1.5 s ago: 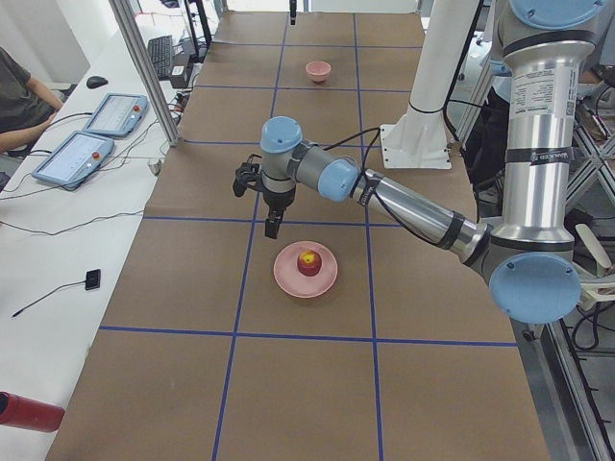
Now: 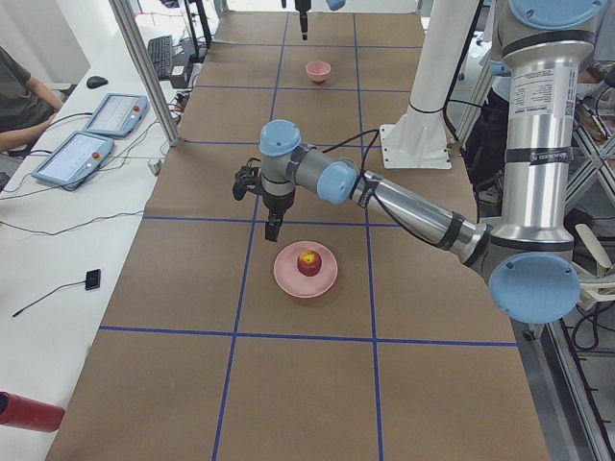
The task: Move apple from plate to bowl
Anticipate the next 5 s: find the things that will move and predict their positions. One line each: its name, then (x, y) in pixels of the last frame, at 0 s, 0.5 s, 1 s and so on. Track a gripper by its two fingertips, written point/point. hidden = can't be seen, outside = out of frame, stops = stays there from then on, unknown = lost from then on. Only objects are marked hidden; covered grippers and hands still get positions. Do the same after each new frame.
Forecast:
small pink bowl: (318, 71) (318, 71) (318, 71) (318, 71) (318, 71) (304, 75) (289, 78) (281, 95) (274, 115) (270, 130) (271, 132)
right gripper: (305, 40)/(305, 37) (311, 50)/(310, 46) (317, 60)/(316, 56) (320, 66)/(319, 62) (319, 68)/(318, 65) (305, 72)/(305, 68) (292, 75)/(291, 71) (285, 92)/(284, 88) (280, 112)/(279, 108) (276, 127)/(275, 123) (277, 128)/(276, 125)

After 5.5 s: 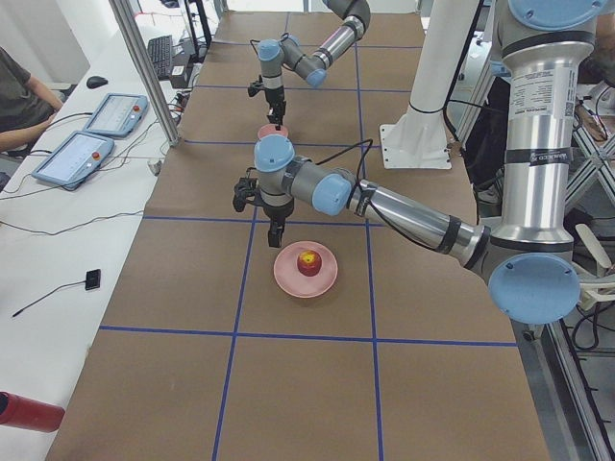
red and yellow apple: (308, 262) (308, 262) (308, 262) (308, 260) (306, 247) (304, 234) (300, 219) (287, 180) (273, 140) (269, 127) (272, 135)
left gripper: (274, 248)/(277, 241) (285, 258)/(288, 248) (296, 268)/(299, 255) (305, 273)/(307, 259) (304, 258)/(306, 244) (302, 242)/(304, 230) (300, 225)/(301, 213) (287, 185)/(288, 175) (274, 145)/(275, 136) (270, 130)/(271, 122) (273, 135)/(274, 126)
right gripper: (279, 130)/(278, 126) (281, 99)/(282, 95) (283, 68)/(286, 64) (285, 43)/(289, 39) stops

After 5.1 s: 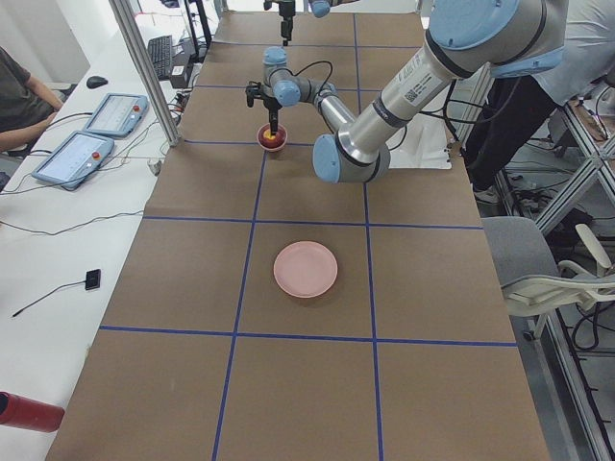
left gripper: (273, 135)/(274, 127) (276, 153)/(277, 144) (274, 183)/(276, 174) (262, 241)/(269, 231) (260, 257)/(267, 246) (259, 269)/(265, 258) stops
right gripper: (285, 46)/(289, 41) (286, 46)/(289, 41) (287, 45)/(289, 40) (288, 40)/(290, 36) stops

